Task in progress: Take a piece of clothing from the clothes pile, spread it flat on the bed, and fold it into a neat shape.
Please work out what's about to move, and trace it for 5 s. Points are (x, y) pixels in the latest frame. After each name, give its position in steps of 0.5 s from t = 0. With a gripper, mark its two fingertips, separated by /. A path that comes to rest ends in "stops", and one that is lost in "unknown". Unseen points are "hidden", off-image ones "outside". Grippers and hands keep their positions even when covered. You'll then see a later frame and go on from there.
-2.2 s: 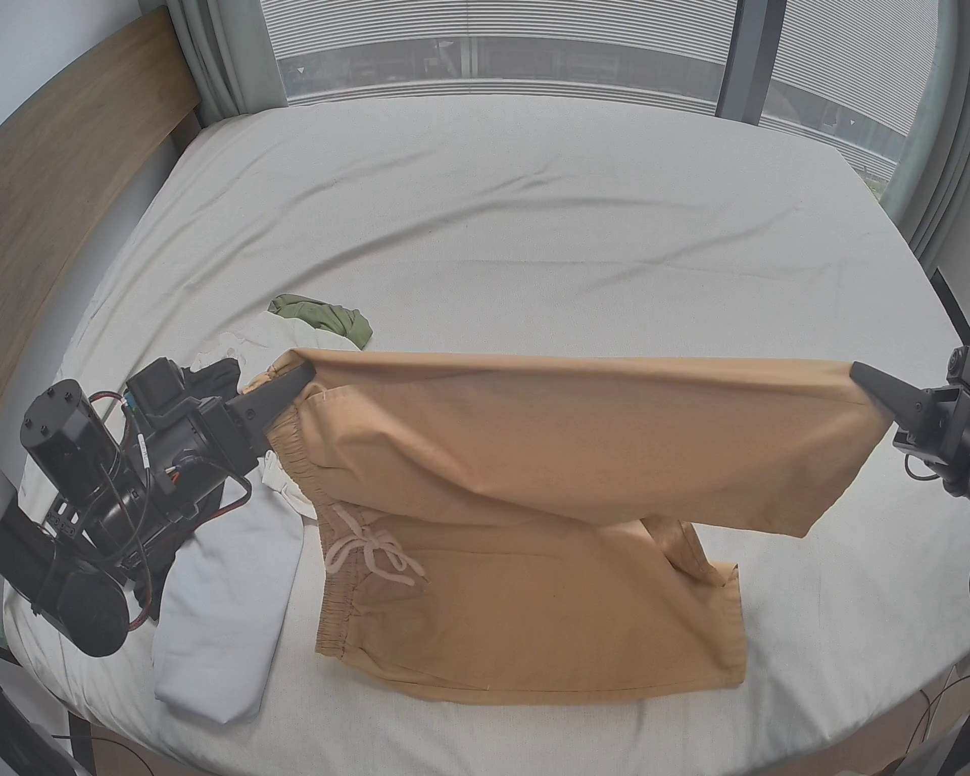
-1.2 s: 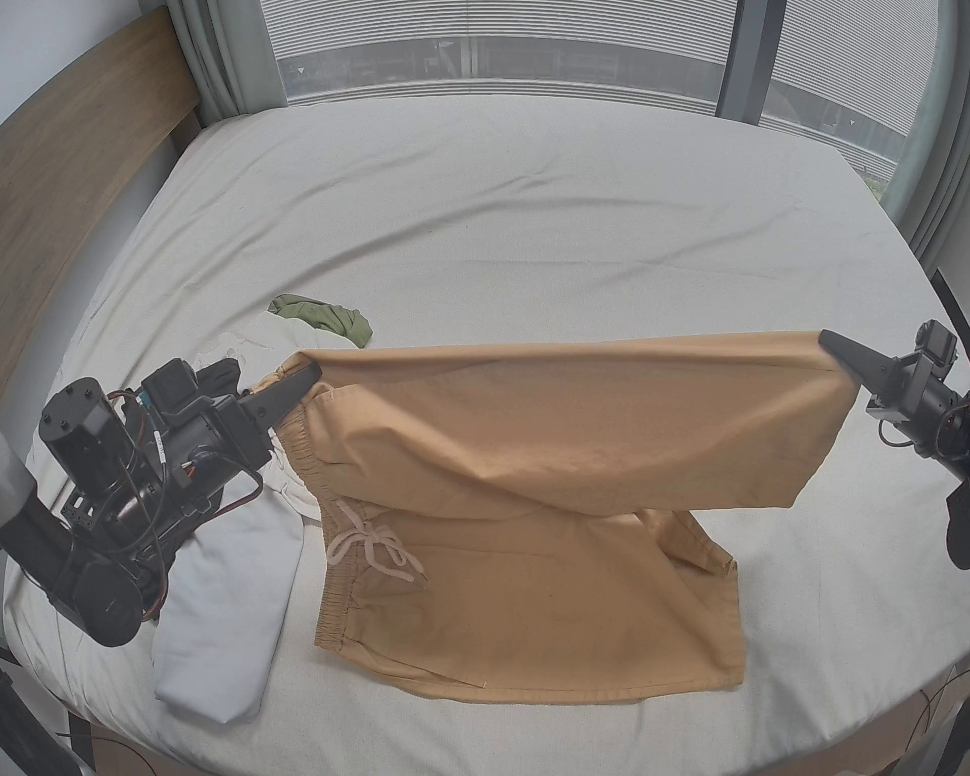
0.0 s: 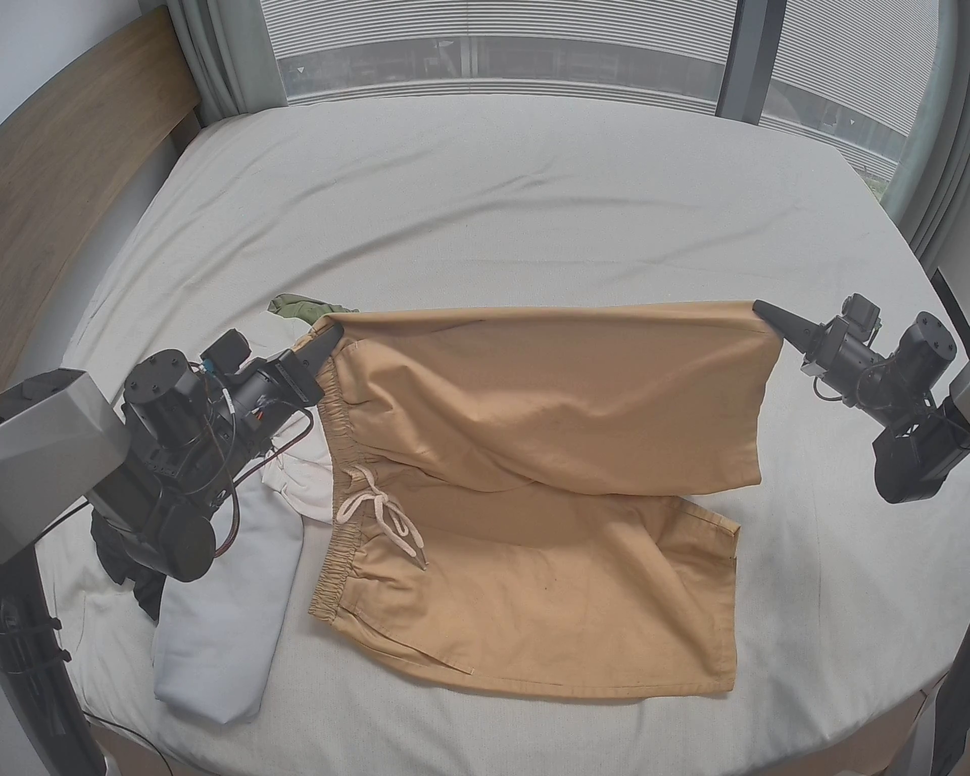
tan drawstring shorts: (537, 487) (536, 489) (534, 488) (530, 493) (526, 499) stops
robot's left gripper: (331, 329)/(334, 328) (338, 329)/(340, 328) (342, 324)/(348, 321) (318, 334)/(360, 307) (309, 384)/(355, 354) (281, 462)/(333, 455) (283, 506)/(331, 507) (279, 497)/(326, 499) (288, 514)/(334, 517) stops
robot's right gripper: (759, 301)/(759, 301) (745, 299)/(745, 300) (732, 292)/(732, 293) (727, 278)/(730, 299) (746, 318)/(748, 337) (761, 375)/(765, 390) (766, 423)/(774, 446) (747, 465)/(759, 487) (727, 493)/(740, 512) (723, 509)/(724, 511) (729, 479)/(729, 479)

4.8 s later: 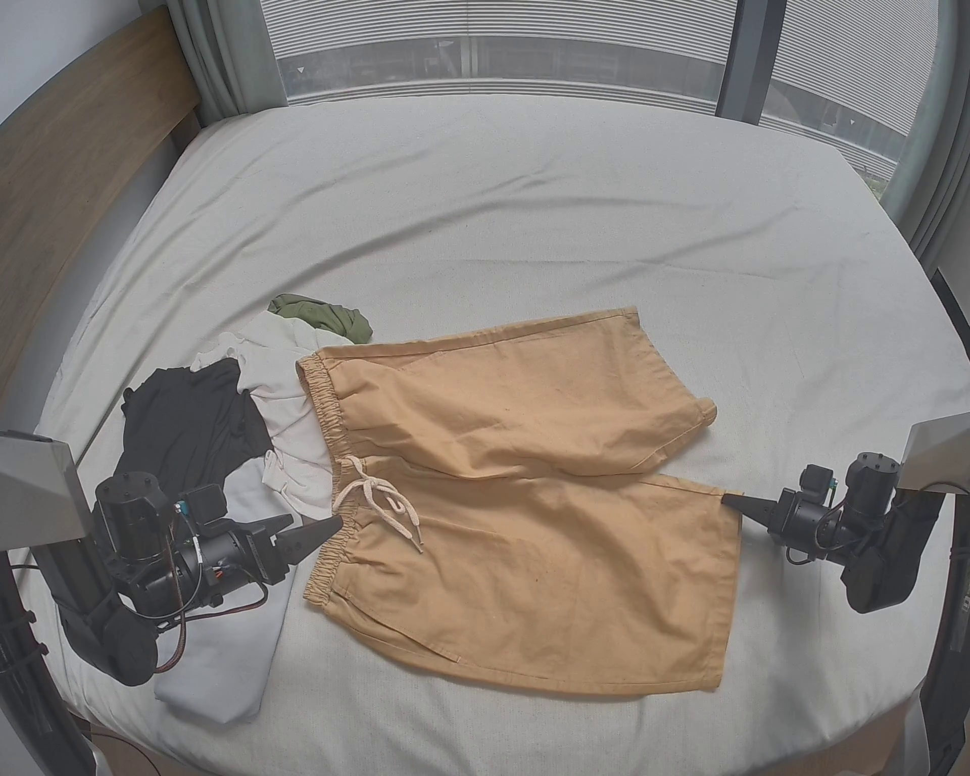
robot's left gripper: (291, 516)/(338, 520) (293, 523)/(340, 526) (294, 546)/(341, 549) (294, 561)/(341, 563) (310, 582)/(359, 584) (320, 589)/(370, 592) (334, 591)/(344, 592) (336, 597)/(339, 598) (311, 608)/(361, 612) (330, 608)/(333, 608) (334, 601)/(337, 601)
robot's right gripper: (727, 491)/(728, 491) (729, 461)/(729, 462) (725, 450)/(738, 461) (770, 398)/(784, 414) (771, 393)/(785, 408) (770, 393)/(785, 409) (770, 395)/(784, 410) (763, 409)/(779, 422) (761, 410)/(778, 423) (758, 418)/(774, 431) (737, 537)/(763, 531)

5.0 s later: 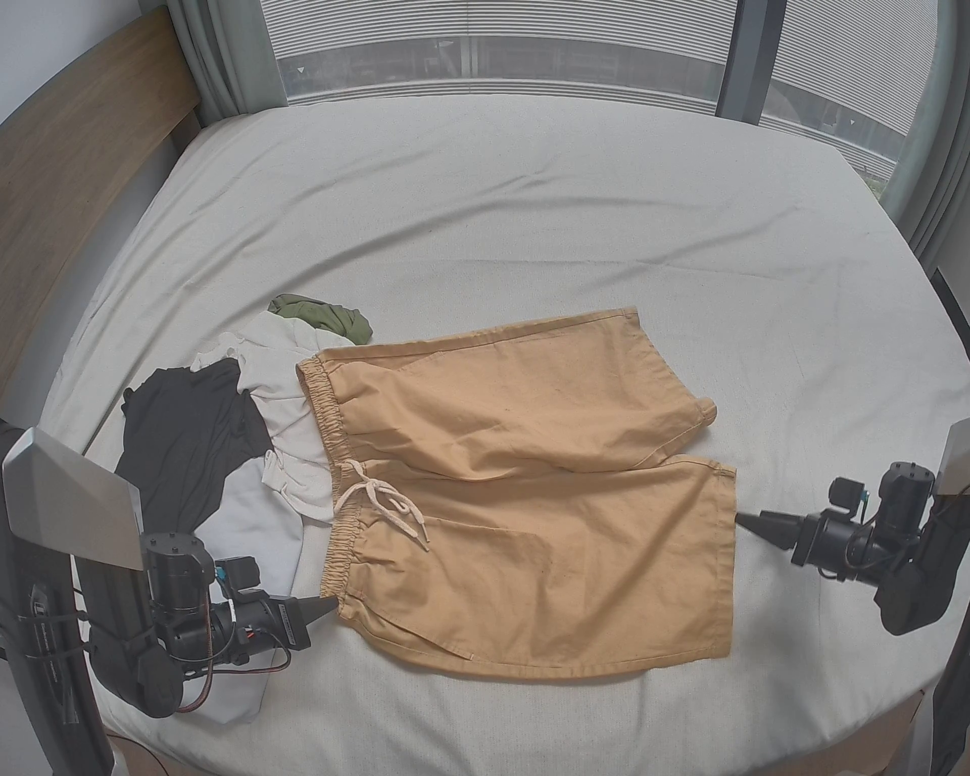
tan drawstring shorts: (524, 496) (526, 496) (526, 497) (526, 497) (526, 497) (524, 502) (526, 509) (525, 520) (525, 520) (525, 502) (526, 483)
robot's left gripper: (333, 600)/(336, 601) (340, 605)/(344, 605) (336, 603)/(339, 603) (337, 602)/(340, 603) (333, 601)/(336, 601) (325, 622)/(329, 623) (328, 650)/(331, 651) (323, 667)/(327, 668) (316, 664)/(320, 666) (327, 598)/(331, 599) (329, 532)/(332, 532)
robot's right gripper: (738, 527)/(764, 522) (718, 625)/(746, 615) (694, 654)/(724, 643) (705, 648)/(708, 647) (710, 646)/(712, 645) (719, 642)/(721, 641) (722, 659)/(724, 659) (728, 676)/(730, 675) (733, 671)/(735, 670) (742, 579)/(744, 577) (744, 535)/(746, 534)

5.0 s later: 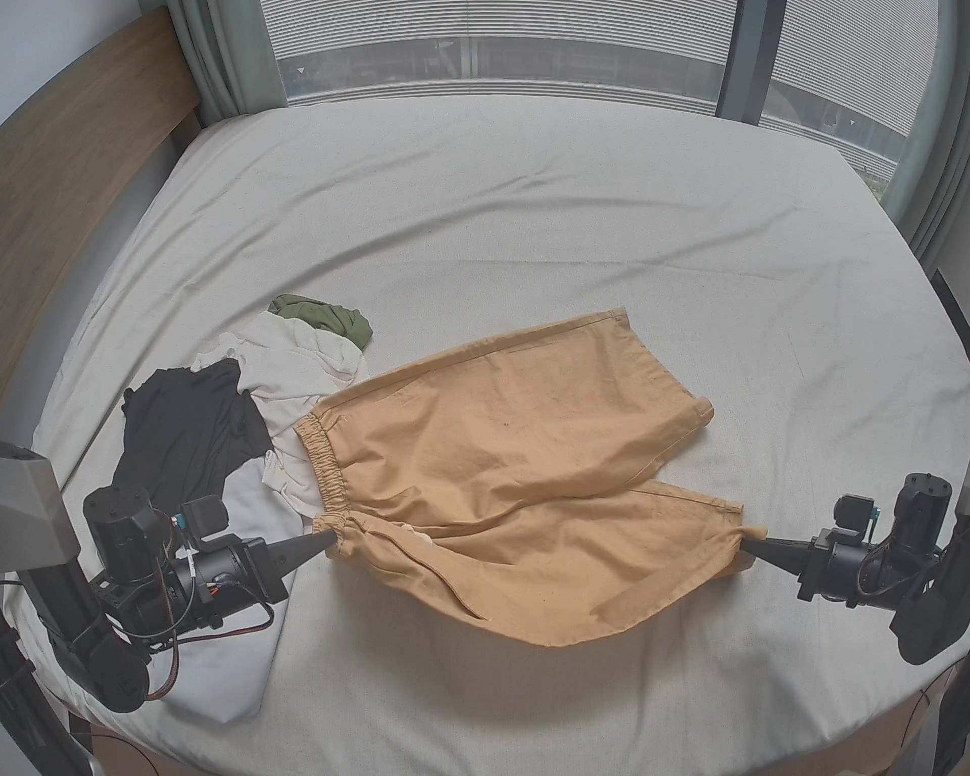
tan drawstring shorts: (526, 483) (530, 464) (534, 445) (535, 431) (530, 426) (526, 422) (528, 420) (528, 421) (526, 421) (521, 425) (514, 429)
robot's left gripper: (329, 532)/(332, 532) (326, 515)/(329, 515) (320, 493)/(323, 492) (313, 469)/(316, 468) (312, 462)/(315, 461) (308, 448)/(310, 447) (304, 442)/(307, 440) (298, 438)/(301, 436) (295, 435)/(298, 432) (259, 430)/(299, 397) (262, 423)/(303, 387)
robot's right gripper: (744, 535)/(746, 534) (748, 456)/(749, 456) (747, 375)/(748, 375) (742, 331)/(743, 332) (740, 310)/(741, 311) (725, 297)/(726, 298) (694, 281)/(695, 283) (663, 289)/(665, 290) (651, 289)/(653, 290) (634, 264)/(660, 279) (650, 271)/(678, 289)

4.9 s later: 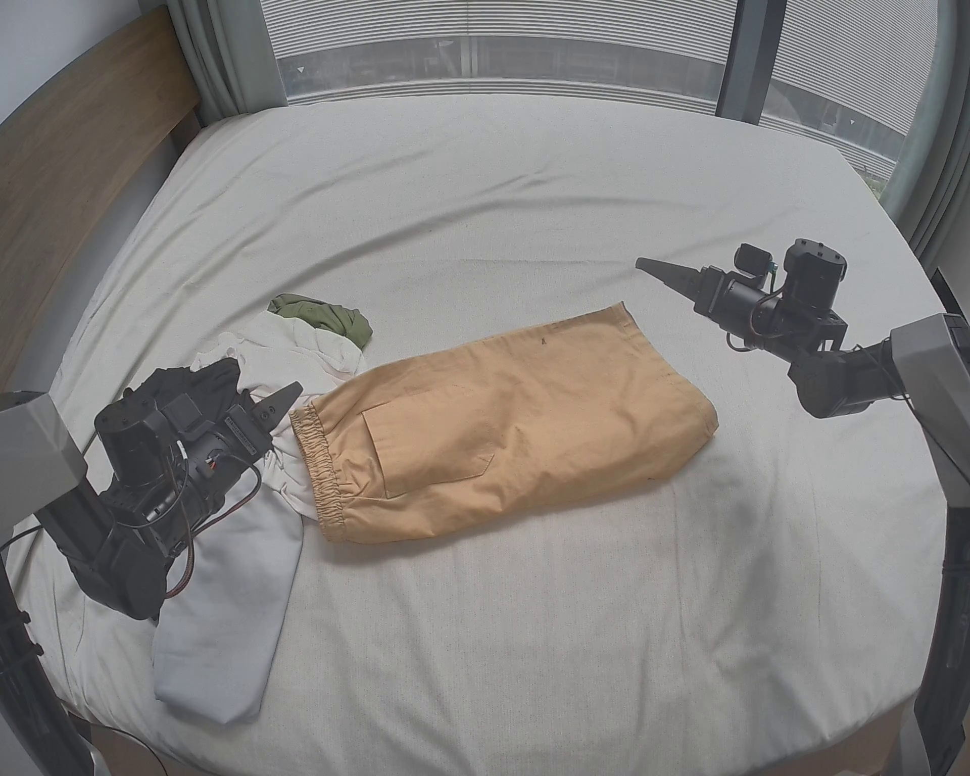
tan drawstring shorts: (514, 429) (514, 429) (514, 429) (514, 429) (514, 429) (514, 429) (514, 429) (514, 429) (519, 431) (536, 447) (560, 477)
robot's left gripper: (258, 423)/(299, 388) (292, 428)/(336, 399) (312, 445)/(371, 447) (312, 451)/(371, 453) (294, 447)/(363, 473) (284, 448)/(353, 474) stops
robot's right gripper: (644, 261)/(672, 279) (686, 334)/(710, 347) (698, 409)/(723, 418) (667, 451)/(694, 459) (651, 463)/(681, 471) (621, 454)/(654, 463) (588, 421)/(628, 432) (586, 428)/(617, 436) (613, 442)/(616, 442) (640, 458)/(643, 458) (669, 506)/(672, 506)

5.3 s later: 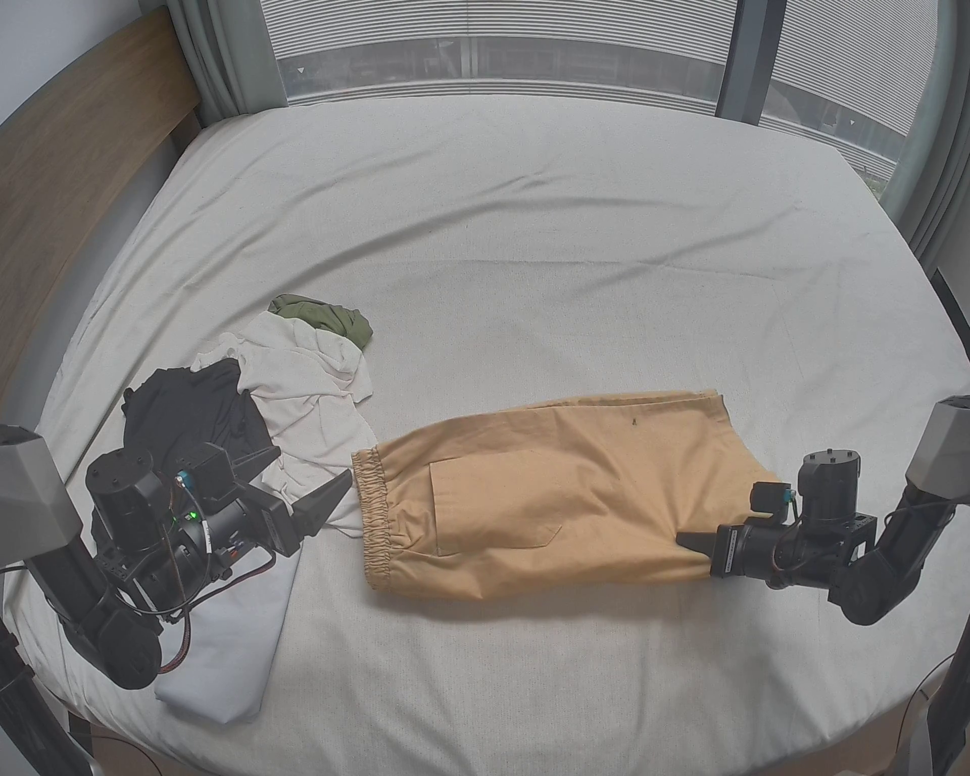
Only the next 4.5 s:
tan drawstring shorts: (576, 497) (592, 533) (604, 557) (608, 560) stops
robot's left gripper: (279, 450)/(347, 475) (280, 453)/(348, 478) (280, 454)/(348, 479) (280, 454)/(348, 479) (281, 455)/(348, 481) (299, 476)/(364, 496) (329, 507)/(394, 527) (344, 527)/(408, 547) (376, 549)/(437, 560) (400, 568)/(459, 573)
robot's right gripper: (681, 537)/(684, 537) (702, 591)/(705, 591) (716, 613)/(720, 613) (713, 600)/(763, 593) (795, 530)/(839, 537) (758, 500)/(796, 494) (674, 524)/(710, 497) (662, 539)/(698, 511) stops

